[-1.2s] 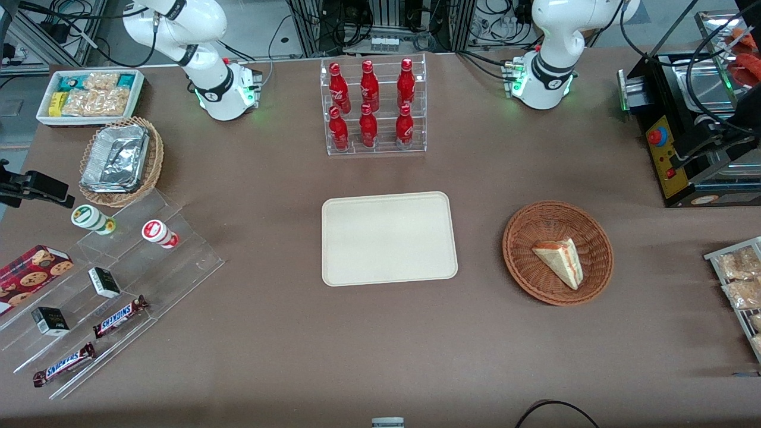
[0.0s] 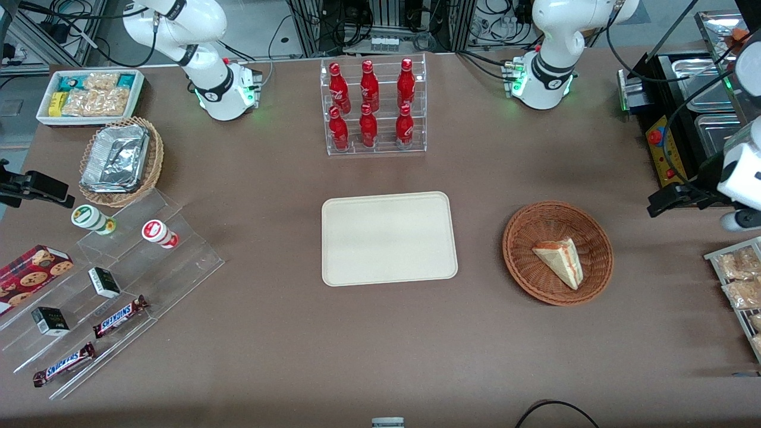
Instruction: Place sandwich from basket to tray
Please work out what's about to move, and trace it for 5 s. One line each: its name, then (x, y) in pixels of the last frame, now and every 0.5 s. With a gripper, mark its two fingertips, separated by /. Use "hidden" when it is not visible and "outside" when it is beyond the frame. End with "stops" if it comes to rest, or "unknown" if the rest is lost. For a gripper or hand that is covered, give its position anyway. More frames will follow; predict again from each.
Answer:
triangular sandwich: (561, 260) (561, 260) (561, 260) (561, 260) (561, 260) (561, 260) (562, 263) (571, 261) (539, 252) (463, 244) (419, 241)
gripper: (652, 212)/(696, 204) (633, 217)/(670, 203) (611, 231)/(640, 211) (579, 238)/(603, 217) (567, 245)/(590, 225) (560, 257)/(582, 237) (555, 259)/(571, 245) (566, 257)/(572, 251) (547, 239)/(553, 236) (454, 221)/(460, 220) (406, 219)/(412, 219)

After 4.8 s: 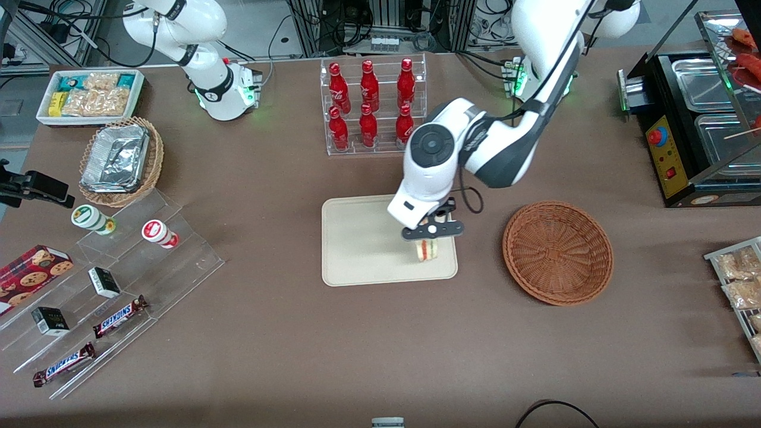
triangular sandwich: (426, 241) (410, 241) (398, 241) (388, 239) stops
gripper: (422, 220)/(428, 219) (400, 218)/(405, 218) (396, 223)/(402, 223) (387, 226)/(392, 226) (380, 225)/(389, 225) (367, 221)/(399, 219) (398, 217)/(437, 207) (481, 216)/(523, 200) (582, 191)/(627, 180) (634, 174)/(682, 167) (658, 168)/(709, 165)

